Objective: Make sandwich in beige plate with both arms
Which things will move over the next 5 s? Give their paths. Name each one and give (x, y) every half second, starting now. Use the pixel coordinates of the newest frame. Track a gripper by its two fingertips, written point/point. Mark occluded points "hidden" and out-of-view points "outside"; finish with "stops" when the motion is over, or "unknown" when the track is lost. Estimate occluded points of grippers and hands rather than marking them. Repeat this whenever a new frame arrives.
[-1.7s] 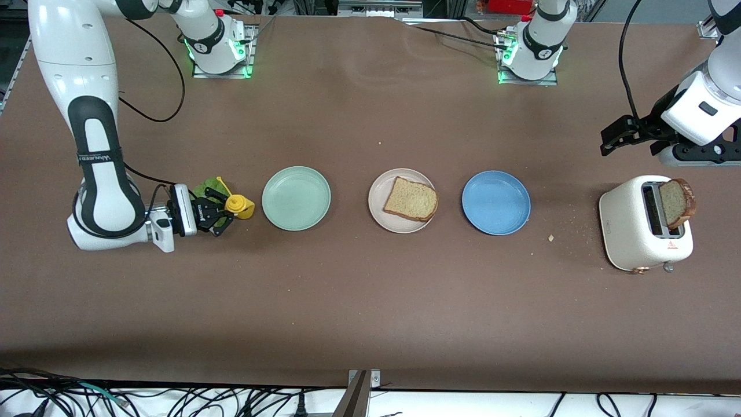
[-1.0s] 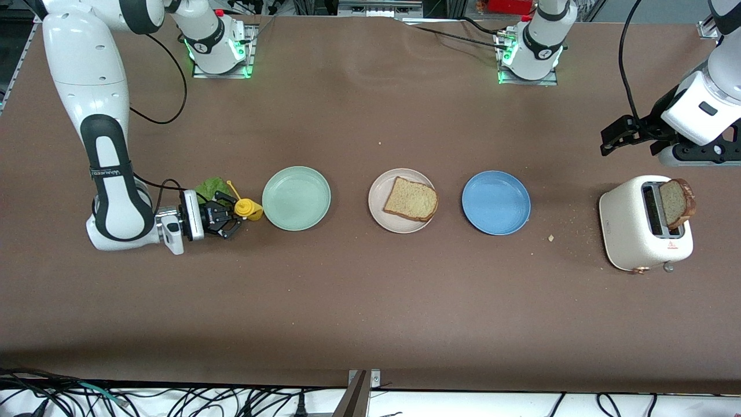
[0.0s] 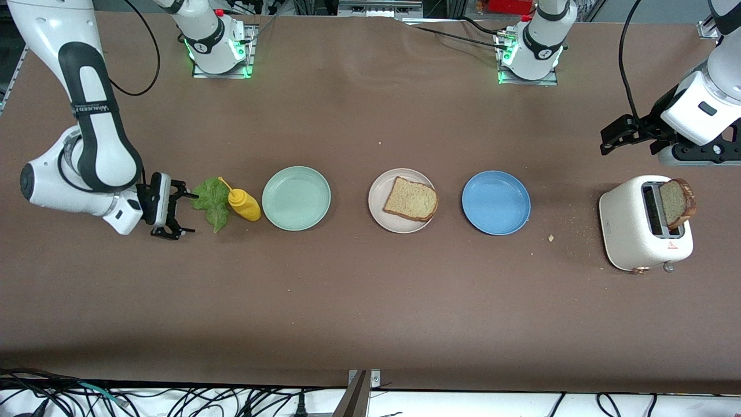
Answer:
green lettuce leaf: (212, 202) (212, 202) (212, 202) (202, 197) (192, 192) (187, 170) (219, 162) (288, 167) (357, 181) (409, 195) (410, 203)
robot's right gripper: (192, 230)/(196, 199) (191, 218)/(197, 189) (194, 216)/(200, 191) (201, 209)/(203, 201) (195, 203)/(195, 202) (174, 159)/(174, 158) (201, 148)/(202, 147) (281, 155)/(282, 154) (352, 168)/(353, 167) (408, 183)/(409, 182) (411, 195)/(412, 194)

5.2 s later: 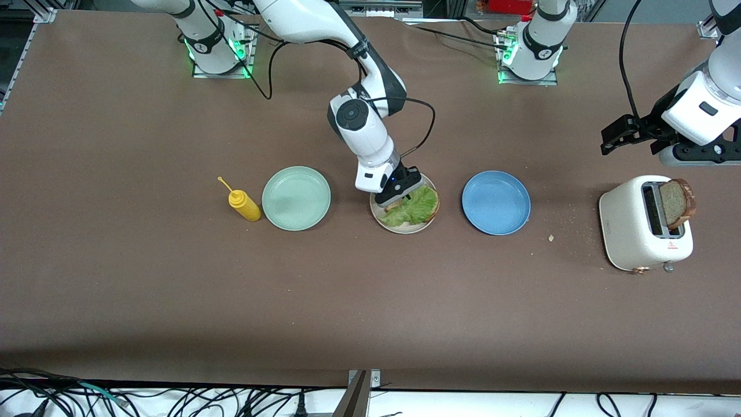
robot's left gripper: (604, 150)/(650, 149) (604, 150)/(650, 149) (605, 149)/(650, 149) (602, 143)/(647, 143) (599, 144)/(644, 144) (596, 149)/(640, 149) (620, 160)/(661, 155) (653, 177)/(695, 174) (670, 203)/(710, 203) (663, 200)/(687, 200) (676, 199)/(680, 199)
robot's right gripper: (405, 200)/(408, 198) (376, 203)/(397, 192) (329, 195)/(358, 183) (235, 182)/(268, 172) (151, 152)/(190, 142) (79, 126)/(125, 123) (47, 124)/(94, 124) (53, 122)/(100, 123) (42, 118)/(90, 120) stops

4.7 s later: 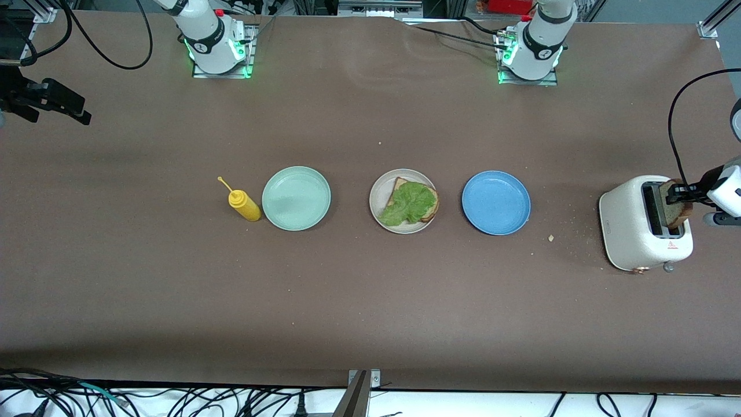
brown-crusted bread slice: (676, 203) (679, 202) (679, 201) (649, 195) (551, 182) (467, 182) (414, 188) (399, 193) stops
robot's left gripper: (668, 200)/(682, 200) (680, 196)/(683, 196) (687, 191)/(690, 192) (656, 182)/(660, 182) (560, 171)/(562, 172) (469, 171)/(471, 172) (412, 192)/(414, 192) (407, 192)/(408, 193) (411, 193)/(420, 199) (431, 194)/(447, 206) (483, 195)/(506, 213)

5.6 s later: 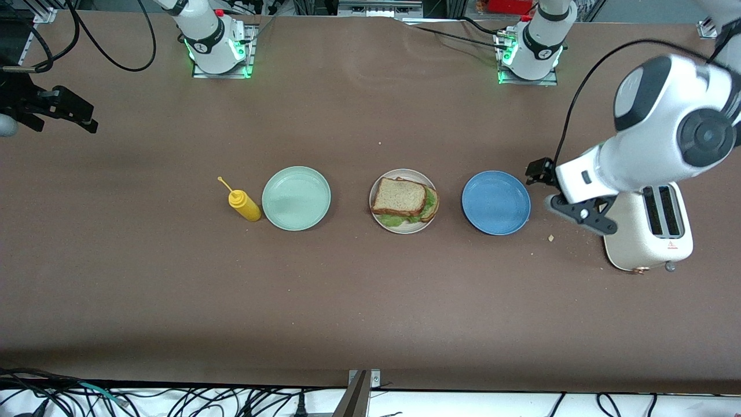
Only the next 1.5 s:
robot's left gripper: (531, 180)/(567, 197) (589, 156)/(637, 163) (602, 150)/(649, 153) (597, 146)/(644, 150)

